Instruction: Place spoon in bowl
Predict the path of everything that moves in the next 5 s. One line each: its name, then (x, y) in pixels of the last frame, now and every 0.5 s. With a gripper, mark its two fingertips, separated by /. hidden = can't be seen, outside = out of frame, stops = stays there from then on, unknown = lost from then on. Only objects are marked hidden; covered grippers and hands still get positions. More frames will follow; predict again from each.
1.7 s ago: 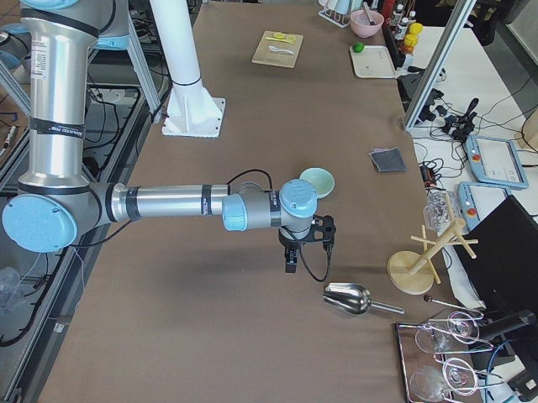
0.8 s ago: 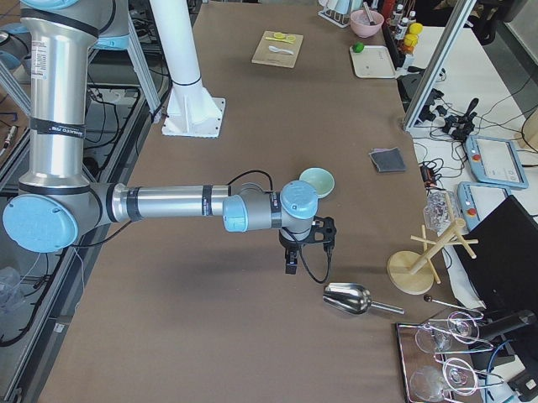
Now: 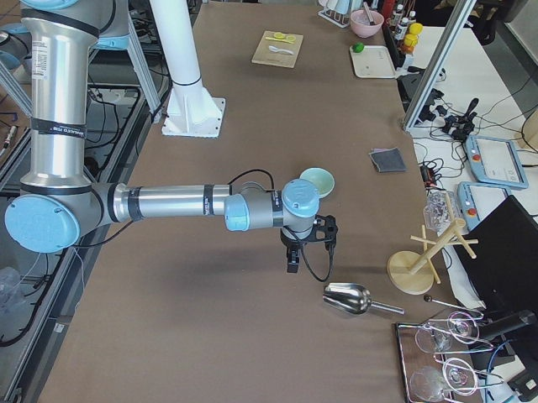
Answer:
robot's left gripper: outside outside outside outside (318, 2)/(314, 9) (320, 10)/(316, 17) stops
robot's right gripper: (292, 238)/(291, 266) (292, 238)/(291, 266) (294, 237)/(293, 264) (306, 224)/(307, 251) (314, 196)/(320, 220) (315, 174)/(324, 194) (318, 181)/(325, 200) (318, 188)/(322, 204) (320, 192)/(321, 194) (322, 158)/(322, 159) (316, 129)/(316, 129)

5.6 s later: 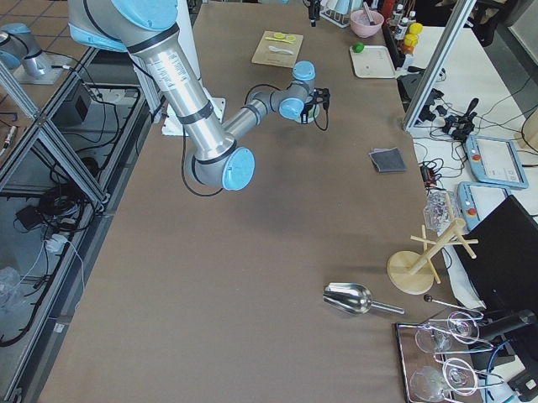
white spoon: (281, 50) (281, 50) (281, 50) (281, 50) (281, 50) (281, 50) (283, 52) (288, 55) (293, 59) (298, 68) (302, 86)
robot's left gripper: (317, 20)/(313, 26) (311, 36)/(307, 42) (306, 40)/(302, 46) (296, 38)/(292, 44) (288, 42)/(286, 49) (284, 48)/(282, 54) (282, 52)/(282, 54) (284, 51)/(283, 52) (294, 56)/(293, 57) (303, 72)/(303, 73) (309, 93)/(309, 94)
robot's right gripper: (304, 121)/(304, 122) (304, 119)/(304, 119) (304, 117)/(305, 120) (308, 104)/(308, 120) (308, 104)/(308, 121) (309, 104)/(309, 121) (310, 104)/(310, 121) (310, 104)/(310, 121) (312, 107)/(313, 124) (319, 120)/(321, 138) (321, 141)/(325, 161)

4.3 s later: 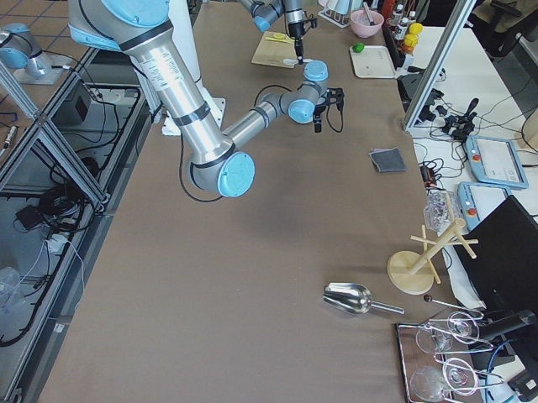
white spoon: (297, 61) (301, 79) (305, 97) (309, 108) stops
robot's left gripper: (301, 64)/(301, 65) (306, 88)/(306, 89) (313, 99)/(313, 100) (308, 103)/(308, 106) (311, 79)/(309, 88) (317, 43)/(314, 52) (323, 10)/(318, 20) outside/(313, 1) outside outside outside
robot's right gripper: (317, 114)/(318, 131) (321, 134)/(324, 153) (321, 145)/(326, 165) (324, 143)/(328, 163) (336, 147)/(340, 168) (338, 173)/(344, 196) (324, 230)/(334, 255) (306, 270)/(316, 299) (302, 269)/(310, 299) (303, 261)/(311, 290) (303, 260)/(310, 290)

